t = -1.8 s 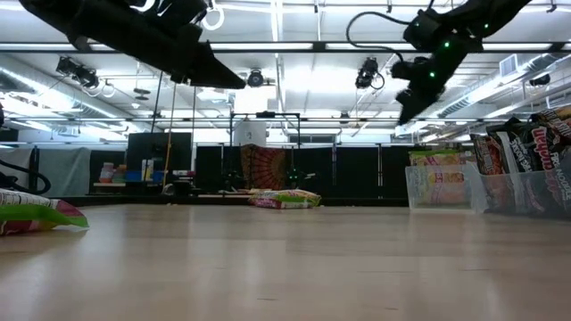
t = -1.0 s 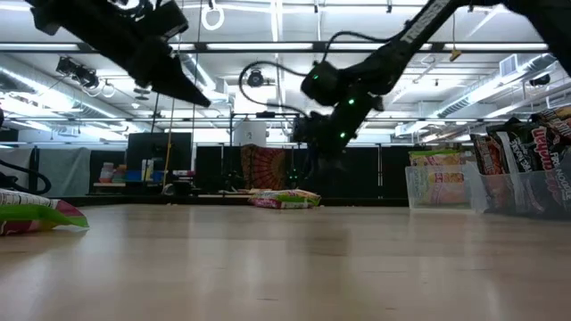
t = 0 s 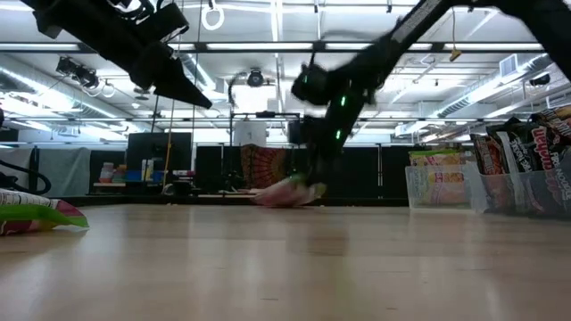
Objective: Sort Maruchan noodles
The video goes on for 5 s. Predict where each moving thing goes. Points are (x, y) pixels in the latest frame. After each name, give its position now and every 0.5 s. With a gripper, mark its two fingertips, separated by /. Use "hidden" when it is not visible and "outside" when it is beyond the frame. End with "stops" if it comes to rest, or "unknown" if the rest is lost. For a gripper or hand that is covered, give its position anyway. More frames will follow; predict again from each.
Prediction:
pink and green noodle packet: (287, 192) (358, 180) (429, 169) (446, 170) (448, 176) (449, 190) (450, 196) (448, 196) (444, 197) (442, 196) (442, 187)
robot's left gripper: (210, 103)/(211, 104) (229, 61)/(228, 57) (231, 27)/(225, 19) (227, 36)/(221, 29) (229, 51)/(224, 46) (224, 63)/(219, 58) (224, 64)/(219, 59) (204, 34)/(193, 23) (199, 21)/(185, 9) (195, 17)/(181, 5) (218, 4)/outside
robot's right gripper: (306, 184)/(306, 184) (409, 107)/(409, 107) (456, 141)/(456, 141) (451, 139)/(451, 139) (444, 153)/(445, 153) (427, 135)/(429, 134) (447, 158)/(451, 158) (450, 181)/(461, 180) (437, 182)/(452, 182) (446, 197)/(461, 198) (443, 169)/(443, 169)

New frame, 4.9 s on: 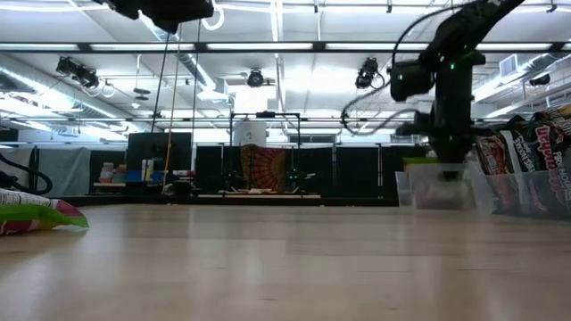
pink and green noodle packet: (29, 212) (29, 212) (29, 212) (29, 212) (36, 212) (86, 208) (188, 186) (202, 198) stops
robot's left gripper: (212, 9)/outside (252, 21)/(251, 18) (169, 45)/(170, 26) outside outside outside (165, 129)/(165, 129) (211, 117)/(211, 116) (162, 161)/(164, 150) (166, 190)/(164, 182) (159, 222)/(155, 220)
robot's right gripper: (448, 182)/(449, 182) (432, 160)/(432, 160) (386, 89)/(386, 89) (371, 53)/(376, 64) (371, 53)/(377, 65) (367, 51)/(371, 63) (338, 13)/(336, 22) (286, 64)/(283, 82) (240, 134)/(252, 158) (218, 174)/(228, 196) (208, 178)/(217, 203)

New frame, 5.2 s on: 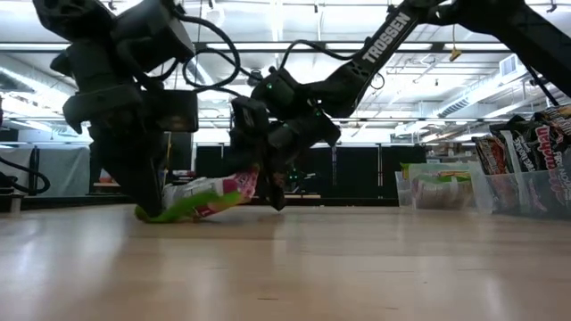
pink and green noodle packet: (200, 196) (253, 133) (376, 86) (413, 141) (426, 161) (435, 160) (441, 159) (438, 170) (440, 175) stops
robot's left gripper: (163, 221)/(160, 218) (150, 146)/(148, 134) (214, 50)/(213, 35) (230, 35)/(231, 20) (225, 40)/(224, 24) (225, 40)/(225, 24) (225, 40)/(225, 24) (226, 40)/(225, 24) (225, 39)/(224, 23) (220, 29)/(217, 11) (219, 27)/(215, 8)
robot's right gripper: (206, 175)/(213, 194) (257, 102)/(260, 113) (366, 69)/(367, 69) (407, 126)/(404, 120) (419, 141)/(412, 130) (437, 135)/(435, 132) (449, 136)/(448, 136) (441, 142)/(439, 140) (431, 120)/(429, 122) (431, 169)/(430, 170) (429, 186)/(428, 185)

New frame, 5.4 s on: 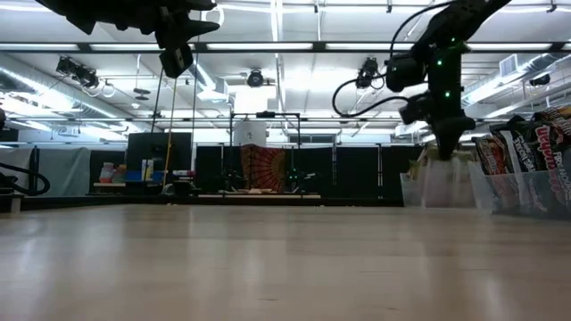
pink and green noodle packet: (449, 180) (448, 178) (455, 176) (456, 176) (456, 179) (456, 179) (457, 181) (461, 181) stops
robot's left gripper: (219, 26)/(215, 8) (220, 31)/(217, 14) (218, 36)/(215, 19) (218, 36)/(215, 19) (216, 39)/(213, 22) (217, 40)/(214, 23) (217, 40)/(215, 23) (217, 40)/(215, 23) (217, 40)/(215, 23) (163, 61)/(161, 42) outside
robot's right gripper: (444, 161)/(444, 161) (440, 158)/(440, 158) (446, 154)/(445, 152) (447, 146)/(446, 143) (449, 134)/(444, 132) (421, 152)/(415, 149) (434, 184)/(427, 181) (437, 172)/(436, 172) (443, 149)/(443, 149) (438, 143)/(435, 143) (418, 92)/(418, 89)

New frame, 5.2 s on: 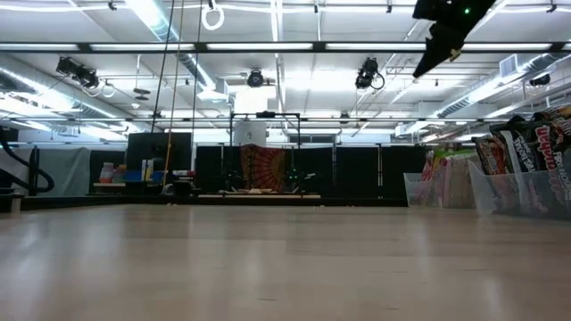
pink and green noodle packet: hidden hidden (74, 208) (258, 203) (265, 203) (284, 203) (296, 202) (294, 194) (291, 187) (363, 146) (423, 135)
robot's left gripper: outside outside outside (248, 175)/(253, 172) (192, 195)/(193, 193) (252, 171)/(253, 165) (218, 158)/(217, 154) (232, 140)/(232, 135) (237, 77)/(237, 67) outside outside
robot's right gripper: (413, 77)/(414, 75) (405, 69)/(407, 68) (385, 59)/(384, 61) (347, 79)/(341, 84) (299, 123)/(295, 122) (308, 147)/(304, 139) (299, 196)/(291, 172) (305, 206)/(298, 177) (290, 194)/(290, 193) (367, 94)/(367, 94) (419, 116)/(419, 116)

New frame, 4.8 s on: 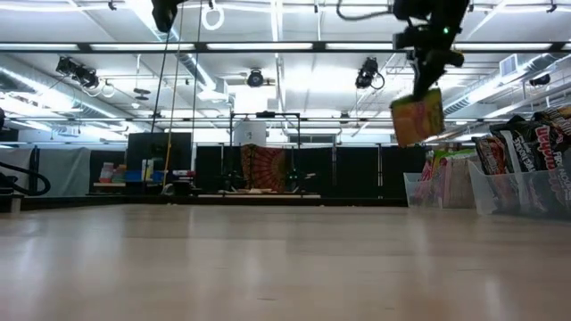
pink and green noodle packet: (418, 117) (426, 151) (428, 160) (430, 162) (435, 165) (439, 171) (441, 174) stops
robot's right gripper: (412, 98)/(412, 98) (423, 138)/(423, 138) (420, 141)/(420, 141) (418, 113)/(419, 114) (437, 141)/(439, 141) (452, 152)/(453, 152) (429, 131)/(432, 131) (427, 140)/(441, 140) (423, 164)/(439, 163) (438, 172)/(444, 170) (445, 149)/(445, 149)

